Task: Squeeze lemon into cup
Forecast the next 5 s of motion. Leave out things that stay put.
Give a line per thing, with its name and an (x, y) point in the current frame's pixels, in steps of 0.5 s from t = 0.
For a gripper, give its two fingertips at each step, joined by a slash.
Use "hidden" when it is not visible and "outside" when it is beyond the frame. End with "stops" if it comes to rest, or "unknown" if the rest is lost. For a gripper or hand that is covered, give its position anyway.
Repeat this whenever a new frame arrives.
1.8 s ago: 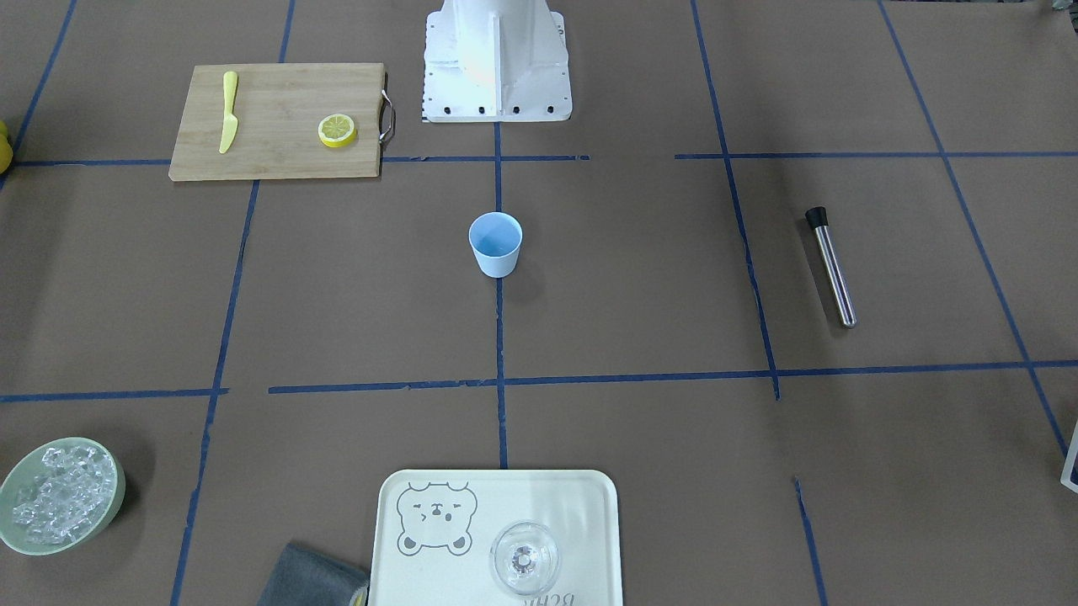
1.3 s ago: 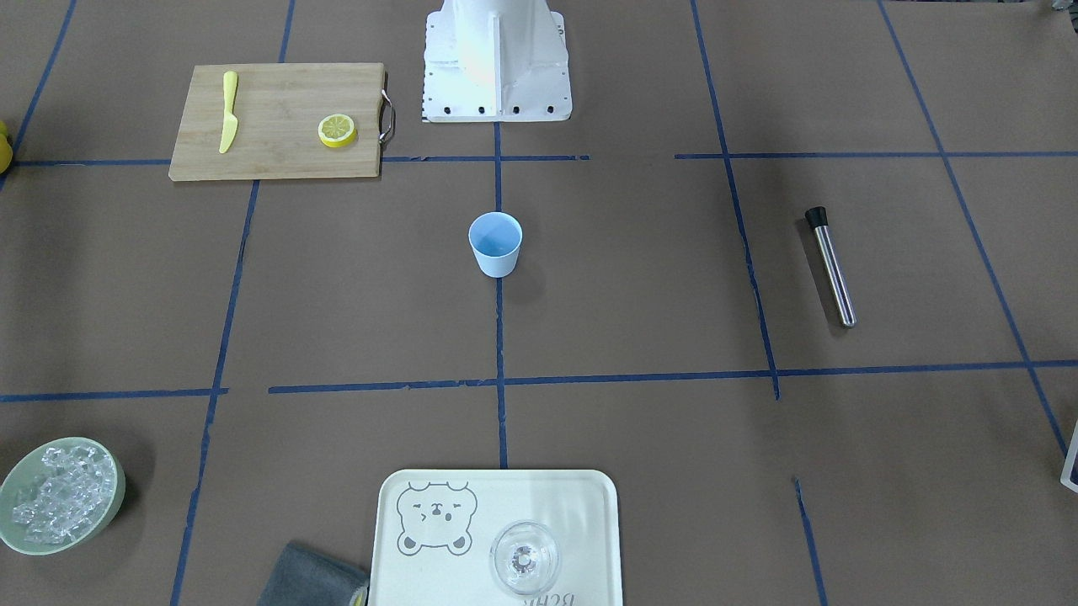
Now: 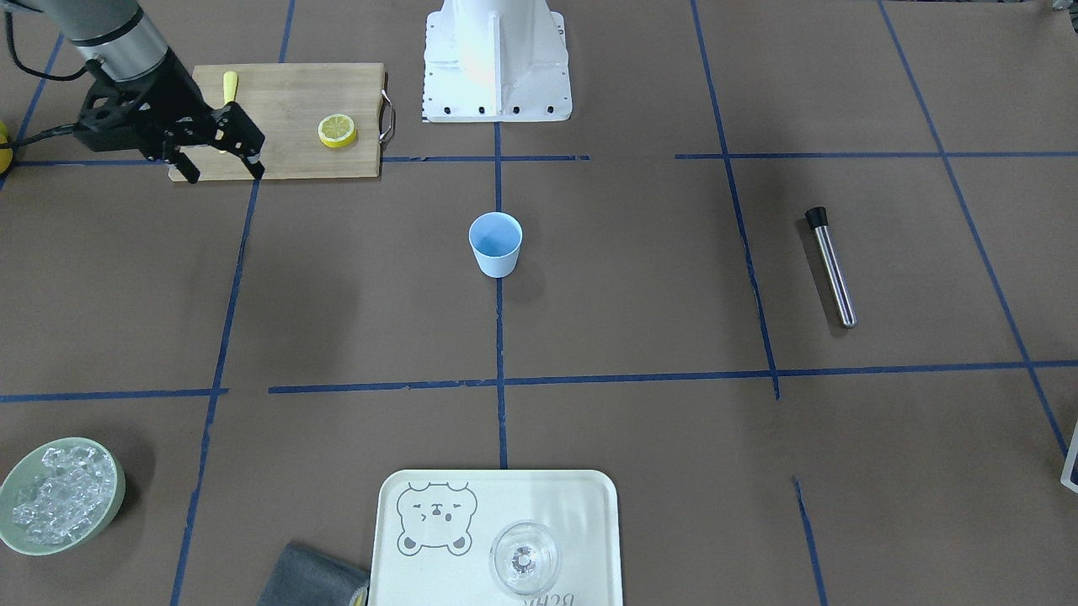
robot's right gripper: (255, 180)/(194, 184) (341, 127)/(282, 132) (377, 135)/(321, 141) (366, 138)/(312, 142) (360, 138)/(306, 141) (359, 138)/(306, 140) (360, 137)/(307, 139) (357, 138)/(316, 140) (354, 138)/(318, 140) (360, 133)/(312, 135) (361, 129)/(310, 132)

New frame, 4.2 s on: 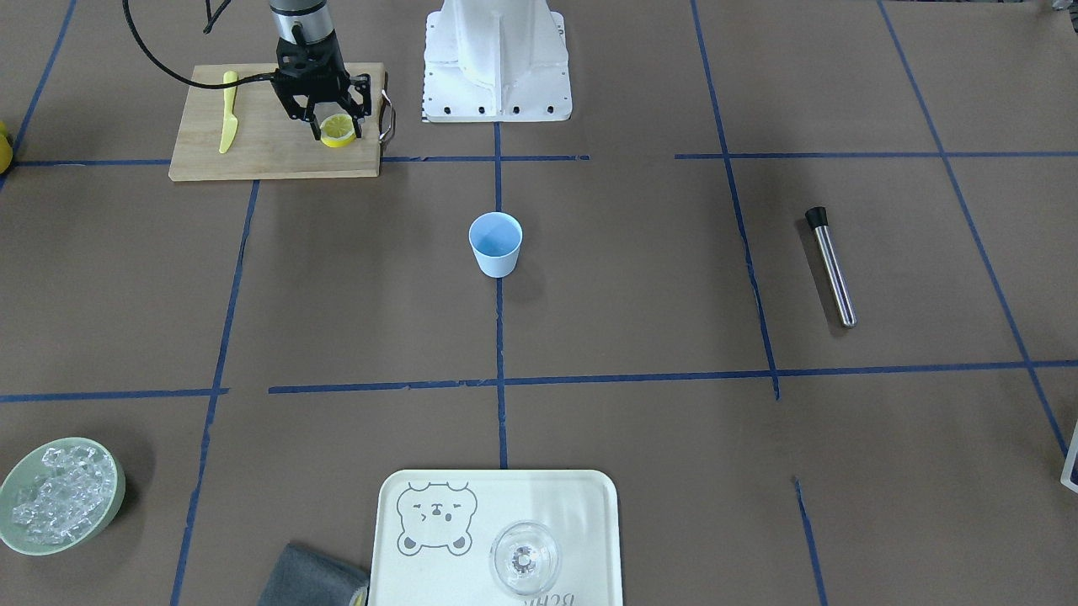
yellow lemon slice: (337, 128) (338, 128) (339, 128) (339, 127) (339, 127) (337, 126) (335, 124) (332, 123) (354, 147) (416, 179) (474, 209)
robot's right gripper: (354, 138)/(317, 140) (362, 130)/(310, 133) (361, 129)/(311, 132) (360, 129)/(311, 131) (358, 131)/(316, 133) (353, 133)/(318, 135) (351, 133)/(316, 135) (345, 137)/(322, 138) (367, 160)/(345, 159) (436, 200)/(413, 198) (495, 228)/(474, 225)

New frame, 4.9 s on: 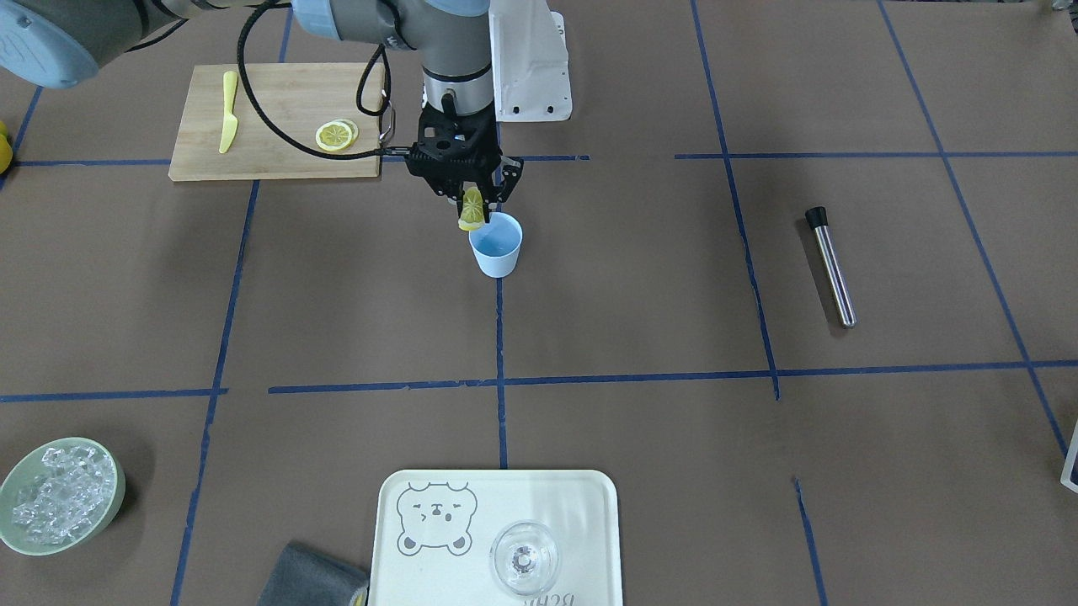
yellow lemon slice: (472, 207) (484, 217) (497, 227) (500, 230) (496, 231) (498, 241) (500, 251) stops
robot's left gripper: outside outside outside outside outside outside outside (1055, 259)/(991, 251) (955, 254)/(896, 252) (896, 269)/(840, 268) (880, 285)/(827, 283)
robot's right gripper: (485, 223)/(464, 221) (518, 243)/(496, 241) (520, 247)/(498, 244) (513, 240)/(489, 236) (509, 239)/(483, 234) (520, 242)/(471, 234) (498, 239)/(436, 230) (397, 227)/(328, 224) (266, 250)/(189, 253) (110, 256)/(24, 265) (69, 252)/outside

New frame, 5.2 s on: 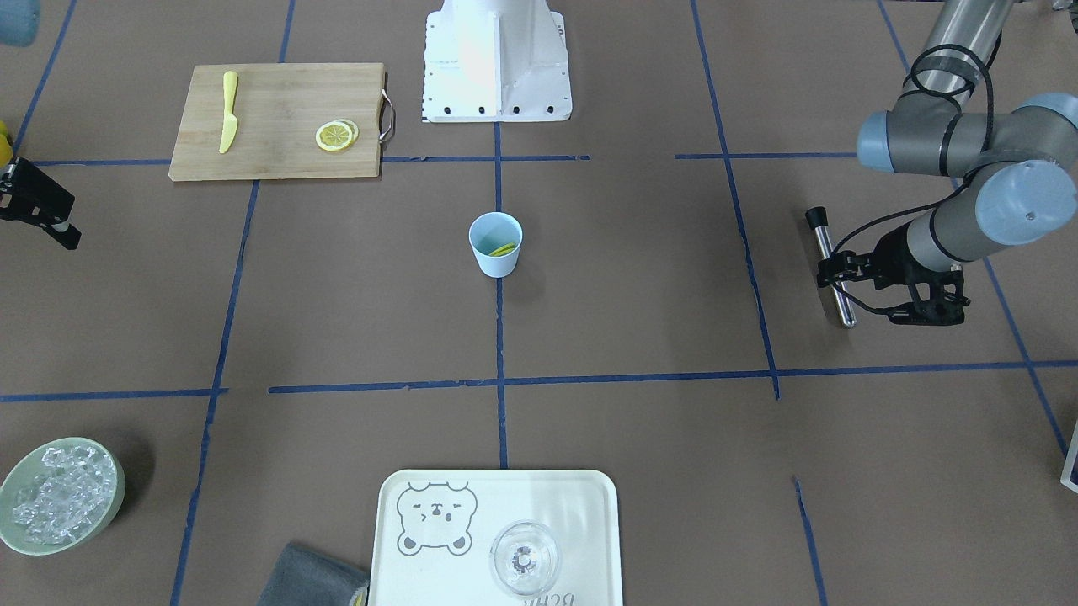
steel muddler with black tip: (830, 266) (830, 266) (830, 266) (830, 266) (830, 266) (839, 271) (850, 277) (847, 303) (785, 292) (699, 266) (624, 239)
robot's left gripper: (873, 284)/(821, 282) (865, 282)/(813, 280) (868, 285)/(816, 284) (866, 288)/(814, 287) (855, 289)/(818, 289) (842, 289)/(826, 289) (860, 297)/(841, 296) (887, 325)/(862, 324) (791, 326)/(763, 323) (696, 294)/(669, 286) (637, 250)/(609, 240)
robot's right gripper: (66, 251)/outside (64, 250)/outside (63, 250)/outside (64, 249)/outside (64, 250)/outside (65, 249)/outside (65, 248)/outside (69, 248)/outside (70, 257)/outside (51, 265)/outside outside

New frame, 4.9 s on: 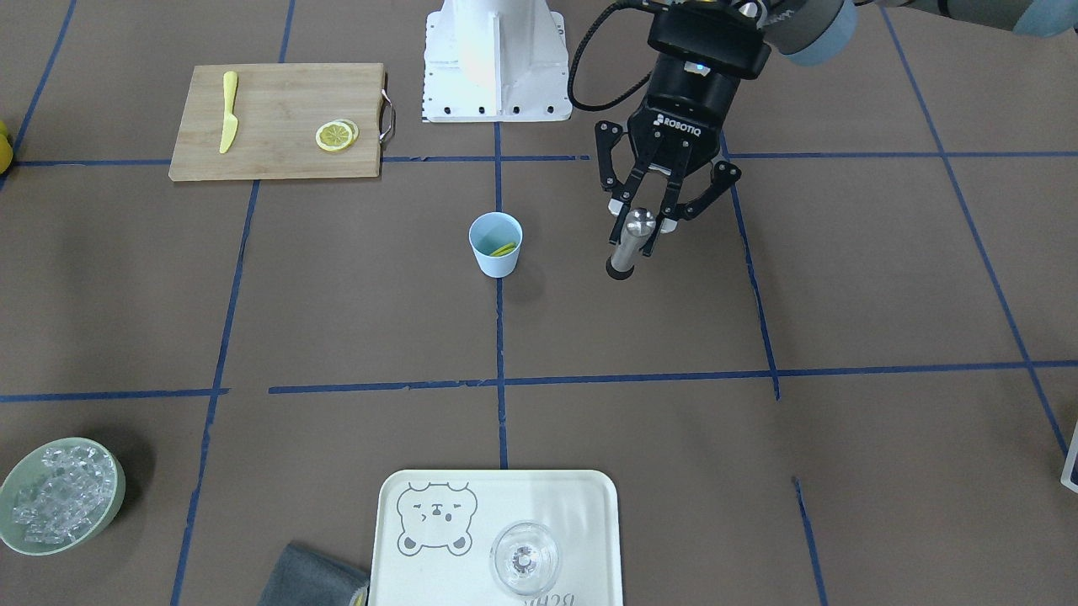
steel muddler with black tip: (630, 244) (597, 217) (565, 189) (539, 180) (521, 189) (503, 198) (493, 203) (490, 201) (489, 199) (487, 196) (513, 184)
robot's left gripper: (646, 258)/(618, 248) (608, 207)/(579, 196) (585, 173)/(558, 161) (547, 186)/(523, 177) (525, 196)/(503, 189) (511, 201)/(489, 193) (499, 206)/(479, 199) (497, 212)/(477, 205) (497, 216)/(478, 209) (492, 204)/(473, 196) (486, 165)/(466, 155)

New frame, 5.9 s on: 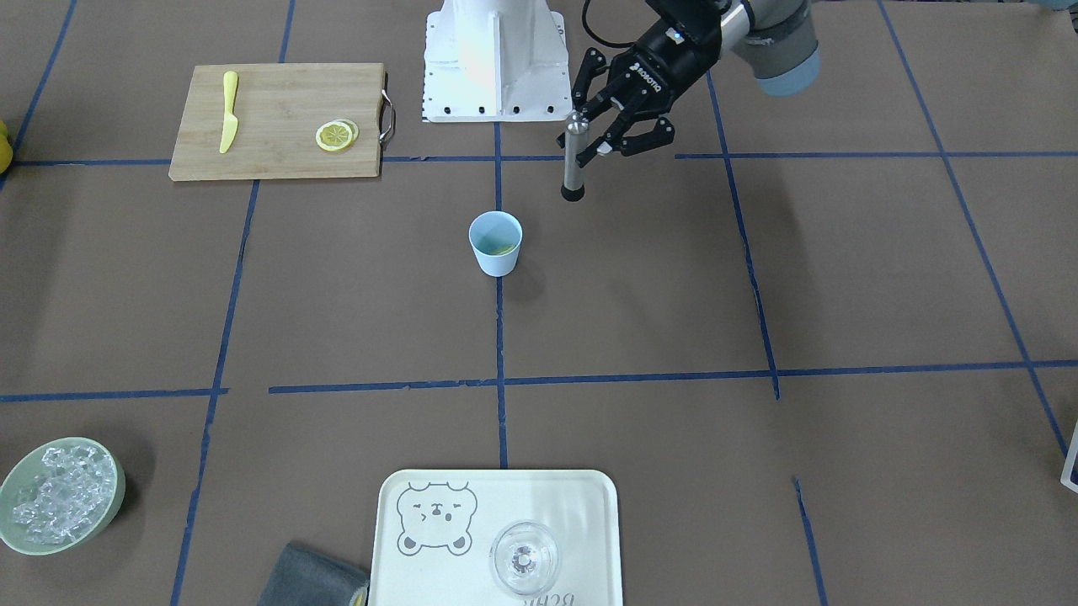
steel muddler with black tip: (574, 158) (684, 180) (752, 195) (792, 206) (828, 218) (811, 246) (807, 253) (803, 259) stops
robot's left gripper: (576, 165)/(560, 149) (678, 193)/(661, 178) (789, 220)/(769, 211) (825, 228)/(805, 225) (842, 243)/(823, 242) (823, 272)/(805, 273) (803, 277)/(785, 278) (812, 282)/(794, 283) (816, 285)/(797, 286) (836, 282)/(778, 286) (816, 292)/(754, 297)

